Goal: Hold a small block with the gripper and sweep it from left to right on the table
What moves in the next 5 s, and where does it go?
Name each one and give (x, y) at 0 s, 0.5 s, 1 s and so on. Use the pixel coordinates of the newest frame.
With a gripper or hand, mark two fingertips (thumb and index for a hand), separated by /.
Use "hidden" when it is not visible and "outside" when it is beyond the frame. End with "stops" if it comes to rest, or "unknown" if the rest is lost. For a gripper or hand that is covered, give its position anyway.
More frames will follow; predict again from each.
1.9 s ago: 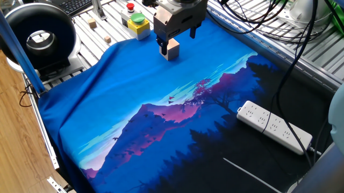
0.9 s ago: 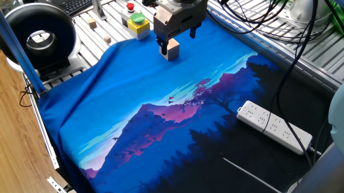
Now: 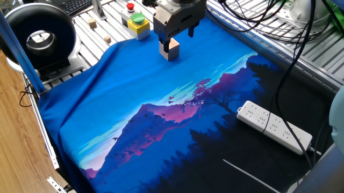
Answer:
gripper: (179, 45)/(181, 44) (179, 43)/(180, 42) (178, 39)/(179, 38) (177, 35)/(179, 34) (179, 31)/(181, 30) (180, 30)/(181, 29) (180, 31)/(181, 30) (180, 31)/(181, 30) (177, 34)/(178, 34) (167, 30)/(169, 30) (175, 28)/(176, 28)

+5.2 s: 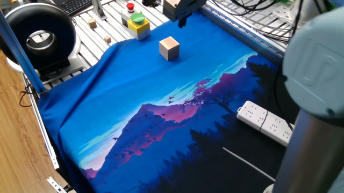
gripper: (180, 27)/(182, 26) (182, 26)/(184, 25) (177, 25)/(178, 24) (173, 27)/(174, 26) (174, 27)/(175, 27) (173, 26)/(174, 25) (172, 28)/(173, 27) (165, 34)/(176, 26) (161, 35)/(178, 23) (159, 36)/(176, 23) (158, 38)/(176, 26)

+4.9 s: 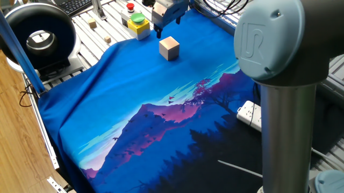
gripper: (158, 36)/(176, 24) (159, 39)/(173, 30) (157, 43)/(172, 34) (157, 46)/(172, 36) (158, 48)/(173, 39) (161, 49)/(172, 42) (167, 48)/(171, 46) (168, 48)/(170, 47) (168, 48)/(170, 48) (159, 53)/(176, 45) (158, 55)/(176, 44)

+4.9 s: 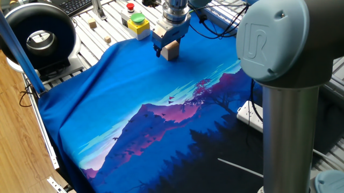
gripper: (158, 55)/(176, 44) (160, 53)/(175, 44) (162, 53)/(178, 44) (170, 48)/(171, 47) (163, 51)/(175, 45) (159, 53)/(174, 44) (159, 53)/(174, 43) (163, 50)/(170, 46) (169, 47)/(170, 47) stops

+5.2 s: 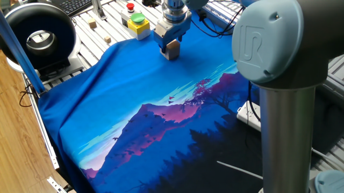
human hand: outside outside outside outside (173, 20)/(164, 23) (173, 18)/(162, 21) (157, 12)/(150, 16) outside outside outside outside
gripper: (171, 46)/(172, 46) (172, 44)/(173, 43) (168, 39)/(169, 38) (162, 34)/(163, 33) (159, 29)/(160, 28) (159, 26)/(160, 24) (161, 24)/(161, 23) (162, 23)/(163, 22) (162, 26)/(164, 25) (150, 30)/(167, 21) (152, 29)/(168, 20)

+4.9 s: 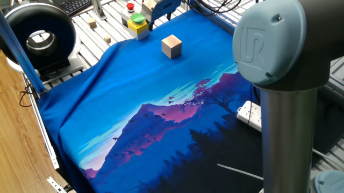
gripper: (151, 29)/(167, 20) (157, 32)/(173, 23) (159, 36)/(175, 27) (161, 40)/(177, 32) (161, 43)/(177, 35) (161, 46)/(177, 38) (163, 47)/(175, 40) (166, 46)/(174, 42) (169, 44)/(170, 43) (169, 45)/(170, 44) (171, 47)/(172, 46)

